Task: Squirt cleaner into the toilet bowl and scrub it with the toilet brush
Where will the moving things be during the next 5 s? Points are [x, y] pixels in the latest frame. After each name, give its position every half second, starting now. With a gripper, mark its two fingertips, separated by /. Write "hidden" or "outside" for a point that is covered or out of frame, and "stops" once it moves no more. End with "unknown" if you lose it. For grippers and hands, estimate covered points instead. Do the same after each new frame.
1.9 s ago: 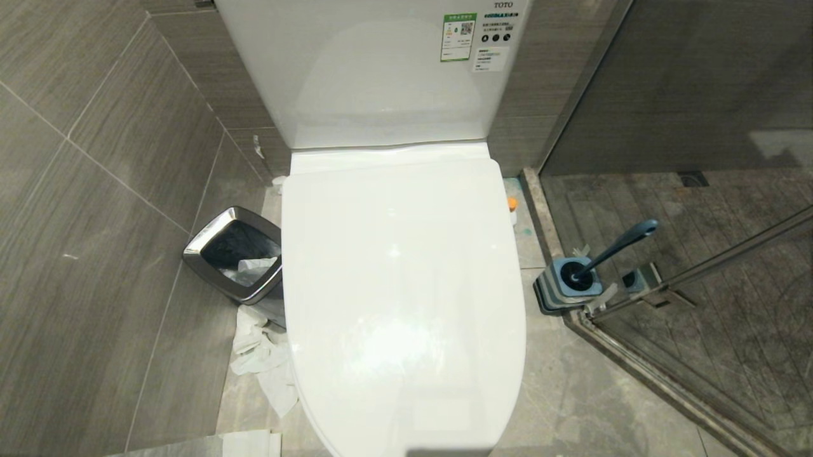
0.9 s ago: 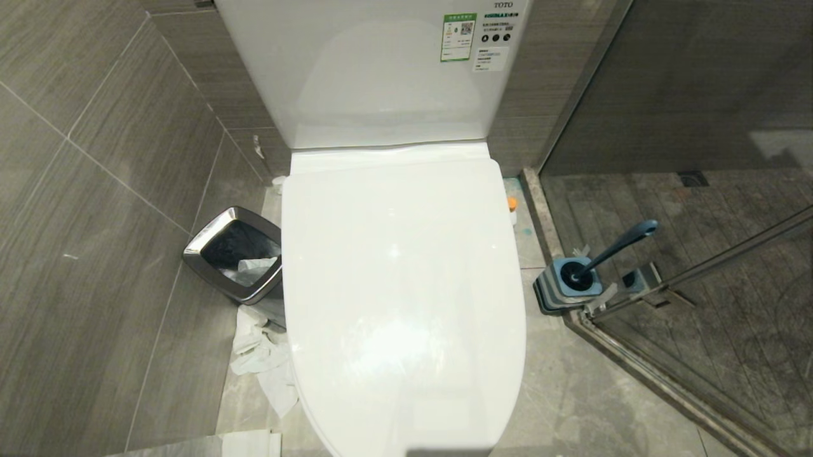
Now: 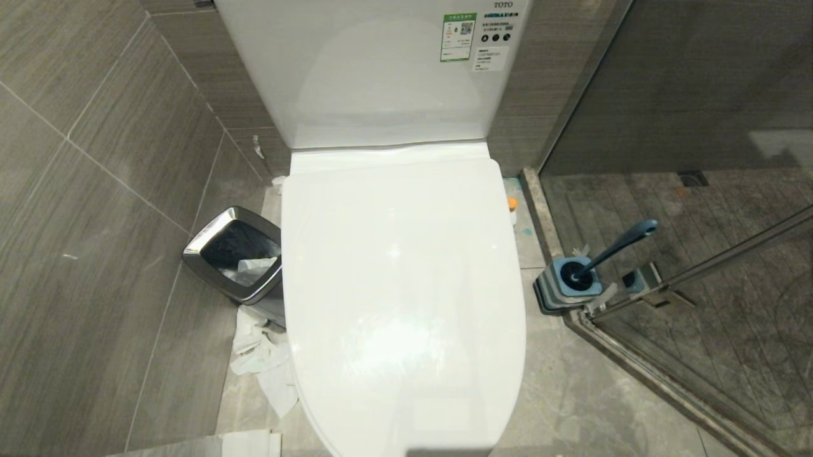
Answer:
robot's left gripper: outside outside [4, 122]/[6, 122] [143, 102]/[143, 100] [183, 106]/[182, 104] [185, 158]/[184, 156] [194, 205]/[186, 175] [233, 312]/[214, 299] [257, 329]/[243, 328] [275, 341]/[267, 338] [289, 344]/[286, 342]

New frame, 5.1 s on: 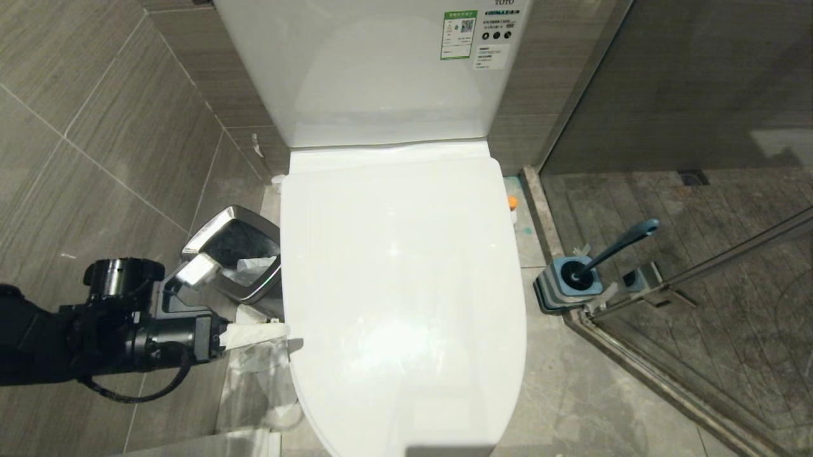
white toilet lid: [403, 311] [403, 311] [406, 311] [406, 311] [407, 311] [407, 298] [407, 277] [406, 252] [401, 195] [394, 116] [389, 63]
white toilet seat: hidden hidden hidden hidden [408, 320] [407, 310] [407, 295] [406, 274] [402, 221] [395, 139] [388, 80]
robot's left gripper: [292, 341]/[291, 340] [301, 343]/[300, 342] [328, 349]/[329, 356] [341, 343]/[336, 340] [333, 332]/[324, 323] [308, 340]/[283, 312] [299, 338]/[254, 322] [288, 312]/[220, 289] [279, 260]/[199, 231] [275, 186]/[207, 145] [278, 92]/[257, 31]

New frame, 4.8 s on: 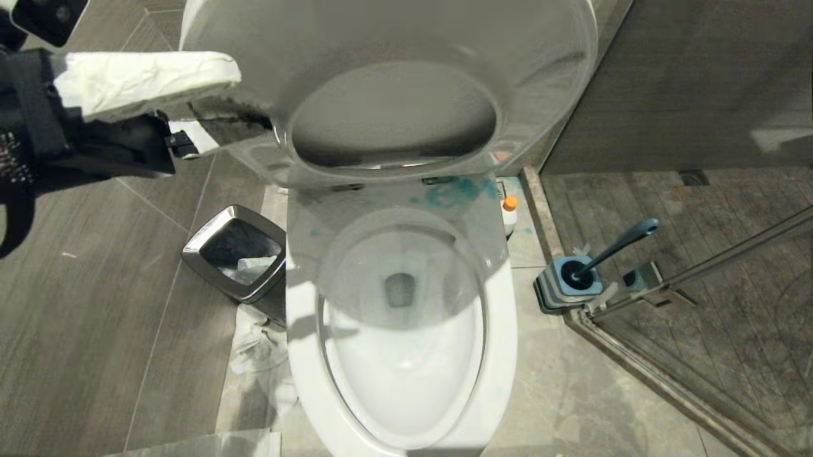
white toilet lid: [390, 70] [387, 55] stops
white toilet seat: [390, 85] [386, 72] stops
robot's left gripper: [277, 129]/[241, 75] [278, 37]/outside [277, 9]/outside [281, 28]/outside [261, 41]/outside [182, 112]/[209, 29] outside outside stops

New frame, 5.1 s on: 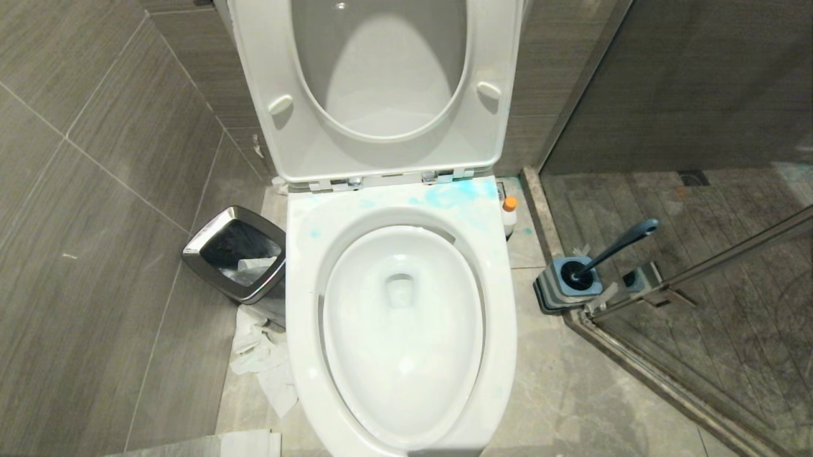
white toilet lid: [384, 53] [384, 53] [384, 53] [384, 53] [384, 53] [384, 53] [383, 51] [378, 40] [370, 25] [360, 6] hidden
white toilet seat: [382, 70] [382, 70] [382, 70] [382, 70] [382, 70] [382, 70] [381, 68] [377, 56] [369, 42] [360, 28] [347, 11]
white cleaner bottle with orange cap: [507, 221] [507, 221] [507, 221] [507, 221] [507, 221] [507, 221] [508, 218] [515, 200] [526, 177] [541, 152] [565, 123]

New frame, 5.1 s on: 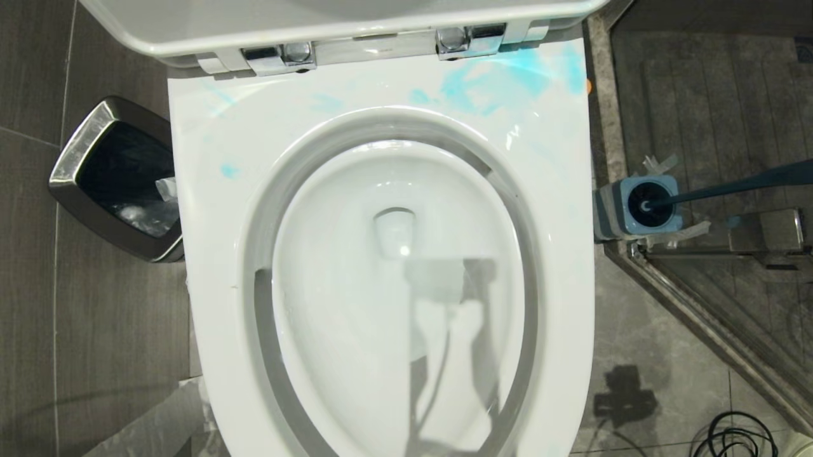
robot's right gripper: outside outside outside outside outside [790, 362]/[791, 362] [630, 249]/[632, 249] [592, 210]/[593, 210] [570, 212]/[572, 212] [548, 186]/[582, 178] [543, 161]/[595, 149]

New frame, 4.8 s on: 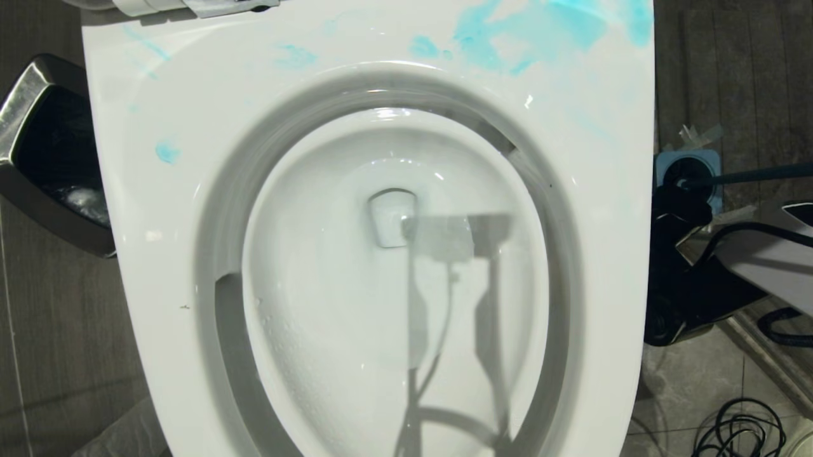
white cleaner bottle with orange cap: hidden hidden hidden hidden hidden hidden hidden hidden hidden [652, 27] [729, 13]
robot's right gripper: [543, 174]/[589, 163] [543, 139]/[602, 125] [540, 109]/[604, 94] [533, 99]/[598, 84] [527, 102]/[590, 87] [534, 87]/[600, 72] [547, 79]/[591, 69] [557, 68]/[591, 61] [585, 21]/[624, 13] [608, 31]/[652, 24] [662, 40]/[717, 33]

